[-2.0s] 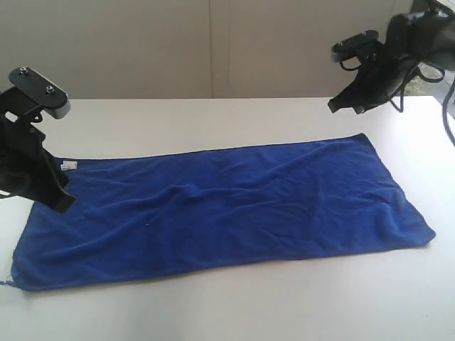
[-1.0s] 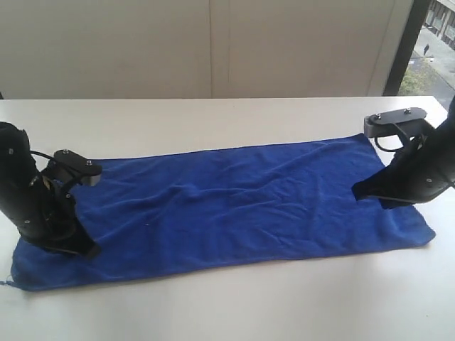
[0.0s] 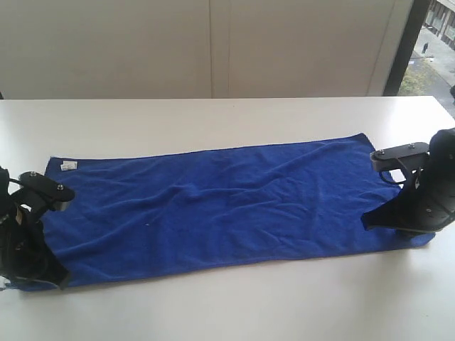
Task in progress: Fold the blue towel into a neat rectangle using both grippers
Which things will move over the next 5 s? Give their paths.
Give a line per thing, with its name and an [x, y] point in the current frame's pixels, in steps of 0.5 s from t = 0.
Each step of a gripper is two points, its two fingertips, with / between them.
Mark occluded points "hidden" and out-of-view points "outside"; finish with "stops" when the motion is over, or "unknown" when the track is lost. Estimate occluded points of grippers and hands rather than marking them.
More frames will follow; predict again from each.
blue towel: [217, 211] [217, 214] [215, 225] [213, 229] [213, 229] [213, 229] [213, 229] [216, 232] [218, 235] [221, 239] [222, 239]
robot's left gripper: [72, 228]/[75, 229] [62, 239]/[64, 240] [54, 244]/[56, 246] [45, 251]/[48, 253] [46, 251]/[48, 253] [46, 251]/[49, 253] [47, 251]/[49, 252] [50, 248]/[52, 250] [61, 249]/[63, 251] [55, 251]/[57, 253] [46, 256]/[49, 257]
robot's right gripper: [403, 234]/[404, 234] [406, 242]/[406, 242] [414, 276]/[414, 276] [414, 262]/[414, 262] [406, 249]/[406, 249] [414, 256]/[414, 256] [417, 264]/[417, 264] [435, 282]/[435, 282] [453, 302]/[453, 302] [452, 252]/[452, 252] [439, 243]/[439, 243]

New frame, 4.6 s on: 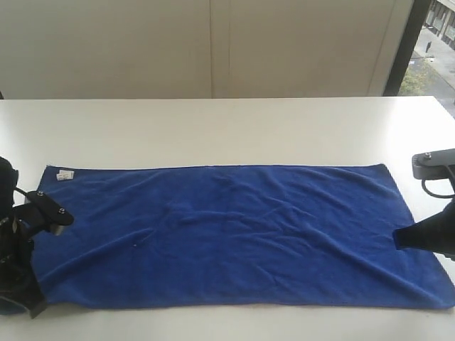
robot's left gripper: [52, 254]/[54, 255] [47, 255]/[49, 257] [26, 231]/[55, 250] [78, 128]/[81, 129] [78, 126]/[80, 127] [78, 139]/[80, 140] [76, 139]/[78, 140] [76, 138]/[78, 139] [77, 133]/[79, 134] [78, 135]/[80, 136] [71, 72]/[73, 73]
robot's right gripper: [450, 250]/[450, 250] [437, 241]/[437, 241] [416, 229]/[416, 229] [265, 194]/[265, 194] [112, 227]/[112, 227] [74, 274]/[74, 274] [60, 310]/[60, 310] [56, 295]/[56, 294] [51, 311]/[51, 311] [46, 315]/[46, 315] [138, 192]/[138, 192]

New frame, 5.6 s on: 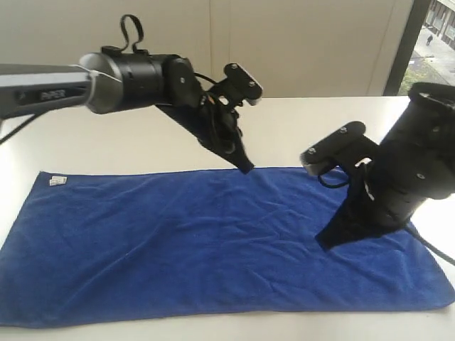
robot's left gripper: [268, 97]/[270, 99] [311, 111]/[313, 113] [310, 134]/[312, 136] [311, 132]/[313, 134] [269, 98]/[271, 100] [118, 125]/[120, 126] [95, 173]/[97, 174] [99, 176]/[101, 177] [100, 176]/[102, 177] [99, 176]/[101, 176] [92, 136]/[94, 136]
robot's right gripper: [361, 223]/[361, 223] [402, 256]/[402, 255] [404, 284]/[404, 284] [413, 296]/[413, 296] [391, 191]/[391, 191] [387, 174]/[387, 174] [376, 200]/[377, 200] [377, 215]/[377, 215] [388, 222]/[388, 222] [391, 219]/[391, 219] [383, 166]/[383, 166]

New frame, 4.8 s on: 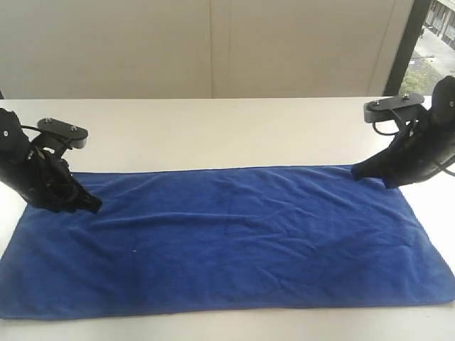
robot's left gripper: [96, 161]/[98, 161] [74, 132]/[76, 133] [74, 148]/[76, 148] [75, 145]/[77, 146] [69, 140]/[71, 141] [68, 152]/[71, 152] [37, 225]/[40, 225] [52, 236]/[55, 236] [45, 241]/[48, 241] [27, 260]/[30, 260] [24, 259]/[27, 259]
robot's right gripper: [388, 185]/[388, 185] [373, 157]/[373, 157] [372, 175]/[372, 175] [376, 173]/[376, 173] [382, 166]/[382, 166] [392, 171]/[392, 171] [423, 271]/[423, 271] [440, 271]/[440, 271] [435, 294]/[435, 294] stops

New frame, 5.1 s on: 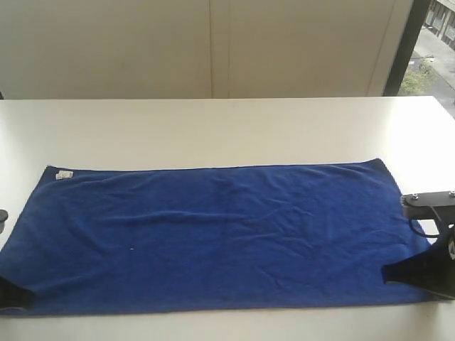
blue towel: [219, 241] [219, 241] [219, 241] [219, 241] [219, 241] [219, 241] [219, 241] [219, 241] [221, 242] [220, 242] [208, 241]
robot's left gripper: [25, 258]/[28, 258] [10, 213]/[13, 213] outside outside outside outside stops
robot's right gripper: [435, 291]/[436, 291] [442, 230]/[442, 230] [424, 181]/[424, 181] [400, 184]/[421, 184] [400, 184]/[421, 184] [387, 197]/[419, 196] [383, 215]/[415, 213] [389, 219]/[409, 218] [397, 222]/[399, 222] [387, 219]/[388, 219] [359, 192]/[360, 192]

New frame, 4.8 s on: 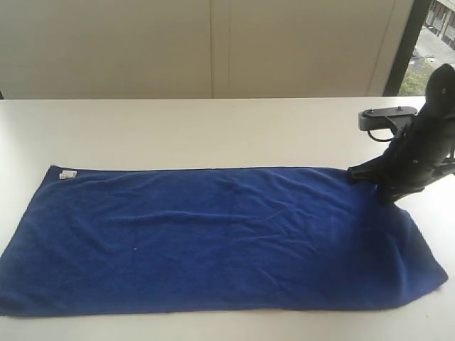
blue towel: [217, 241] [195, 240] [176, 240] [164, 239] [152, 239] [138, 239] [126, 240] [122, 241] stops
robot's right gripper: [379, 201]/[380, 201] [332, 184]/[333, 183] [291, 169]/[292, 169] [250, 165]/[251, 164] [205, 162]/[206, 161] [153, 165]/[154, 165] [75, 171]/[77, 171] [65, 187]/[66, 187] [48, 185]/[94, 170] [177, 167]/[178, 167] [207, 219]/[207, 219]

